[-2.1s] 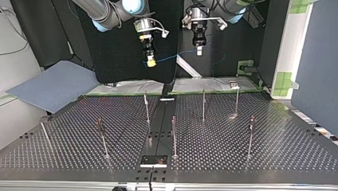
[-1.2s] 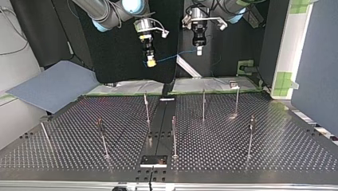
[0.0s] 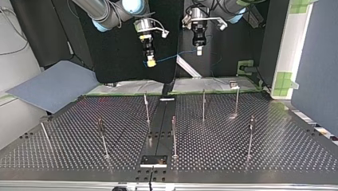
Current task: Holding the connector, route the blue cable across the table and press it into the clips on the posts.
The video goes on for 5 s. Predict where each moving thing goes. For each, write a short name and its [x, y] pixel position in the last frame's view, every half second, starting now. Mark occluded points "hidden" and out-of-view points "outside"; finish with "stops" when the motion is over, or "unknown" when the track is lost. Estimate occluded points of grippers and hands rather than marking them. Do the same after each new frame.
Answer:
blue cable with connector: [193, 52] [193, 52] [193, 52] [194, 51] [195, 51] [196, 50] [198, 48] [200, 52] [207, 59] [214, 67] [221, 75]
robot's left gripper: [199, 54] [199, 54] [199, 54] [199, 54] [199, 54] [206, 51] [207, 49] [206, 53] [221, 64] [236, 75] [244, 82]
robot's right gripper: [152, 63] [152, 63] [152, 63] [152, 63] [152, 63] [154, 61] [154, 56] [157, 62] [167, 72] [176, 79] [181, 89]

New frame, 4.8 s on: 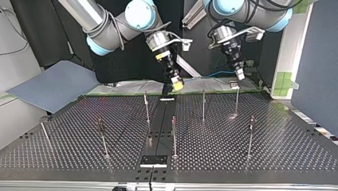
blue cable with connector: [219, 72] [224, 79] [229, 87] [235, 93] [241, 99] [244, 106] [246, 112] [247, 118] [248, 123] stops
robot's left gripper: [242, 78] [246, 84] [251, 92] [259, 102] [261, 106] [269, 114] [275, 122] [277, 127] [285, 135] [277, 138] [275, 134]
robot's right gripper: [179, 85] [184, 93] [188, 99] [196, 102] [201, 107] [203, 119] [208, 129] [209, 131] [205, 131] [202, 132] [200, 133]

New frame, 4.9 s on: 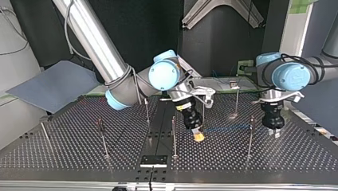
blue cable with connector: [247, 125] [247, 124] [246, 121] [245, 120] [245, 121] [245, 122] [245, 123] [246, 124] [246, 124] [248, 122] [252, 118]
robot's left gripper: [276, 136] [270, 129] [262, 112] [259, 106] [249, 103] [244, 110] [237, 123] [231, 133] [231, 132] [232, 126] [227, 113]
robot's right gripper: [200, 133] [197, 133] [196, 132] [195, 132] [194, 132] [193, 132] [193, 132] [194, 132] [194, 132] [193, 127] [190, 117]

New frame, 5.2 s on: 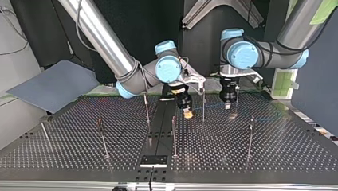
blue cable with connector: [253, 117] [252, 114] [251, 111] [251, 111] [249, 111] [247, 114] [245, 114] [244, 115] stops
robot's left gripper: [228, 108] [223, 94] [220, 87] [217, 90] [217, 97] [219, 105] [222, 109] [219, 109] [220, 104] [219, 89] [213, 86]
robot's right gripper: [189, 112] [187, 101] [186, 95] [182, 94] [179, 95] [173, 100] [170, 104] stops

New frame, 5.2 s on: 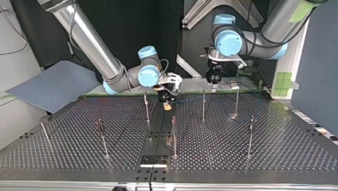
blue cable with connector: [242, 115] [241, 115] [240, 116] [239, 116] [239, 116] [238, 117] [238, 117] stops
robot's left gripper: [212, 88] [204, 85] [189, 87] [185, 95] [188, 100] [187, 107] [189, 108] [190, 104] [190, 108] [188, 112] [185, 115]
robot's right gripper: [169, 104] [166, 105] [164, 105] [162, 105] [161, 106] [161, 106] [161, 106] [161, 107] [154, 113] [147, 115] [140, 118]

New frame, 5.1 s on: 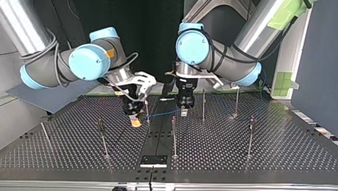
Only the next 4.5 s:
blue cable with connector: [235, 117] [234, 117] [233, 118] [232, 118] [231, 118] [230, 118] [230, 116] [228, 115] stops
robot's left gripper: [184, 115] [187, 121] [192, 129] [192, 136] [192, 133] [191, 125] [189, 110] [181, 106] [160, 103] [153, 111]
robot's right gripper: [139, 118] [137, 120] [140, 120] [133, 123] [129, 125] [129, 125] [128, 125] [122, 127] [120, 128] [118, 129]

